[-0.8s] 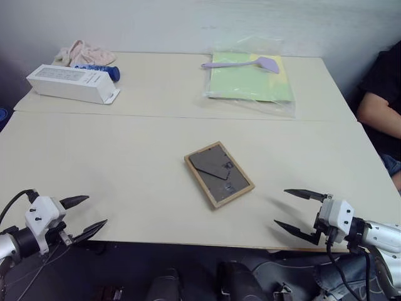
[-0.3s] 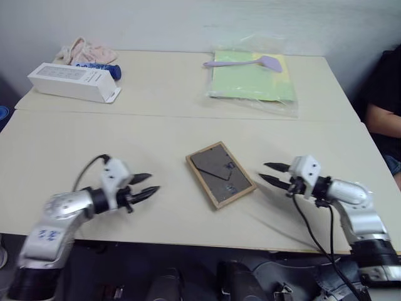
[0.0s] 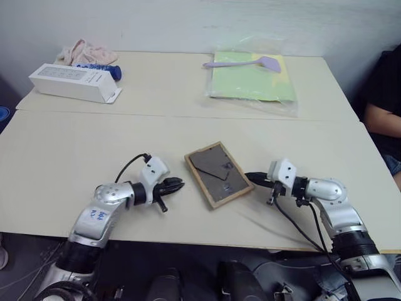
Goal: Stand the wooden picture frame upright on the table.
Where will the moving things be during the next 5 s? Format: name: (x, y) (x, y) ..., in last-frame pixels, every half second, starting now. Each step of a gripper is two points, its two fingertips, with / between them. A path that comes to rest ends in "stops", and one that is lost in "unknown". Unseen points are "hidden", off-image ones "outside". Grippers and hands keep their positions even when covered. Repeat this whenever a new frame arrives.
wooden picture frame: (219, 175) (214, 179) (213, 181) (217, 181) (215, 178) (211, 170) (210, 169) (198, 174) (203, 178) (221, 156) (241, 129)
left gripper: (182, 180)/(185, 184) (170, 187)/(175, 193) (174, 191)/(182, 194) (198, 189)/(205, 187) (205, 190)/(209, 188) (197, 188)/(201, 186) (195, 188)/(198, 187) (183, 189)/(186, 188) (186, 189)/(190, 187) (165, 171)/(172, 175) (137, 149)/(148, 160)
right gripper: (244, 174)/(246, 177) (244, 186)/(245, 189) (242, 195)/(243, 197) (238, 197)/(239, 199) (242, 190)/(241, 197) (230, 163)/(224, 181) (218, 158)/(210, 185) (241, 150)/(234, 185) (227, 156)/(223, 184) (231, 152)/(227, 170) (242, 145)/(237, 152)

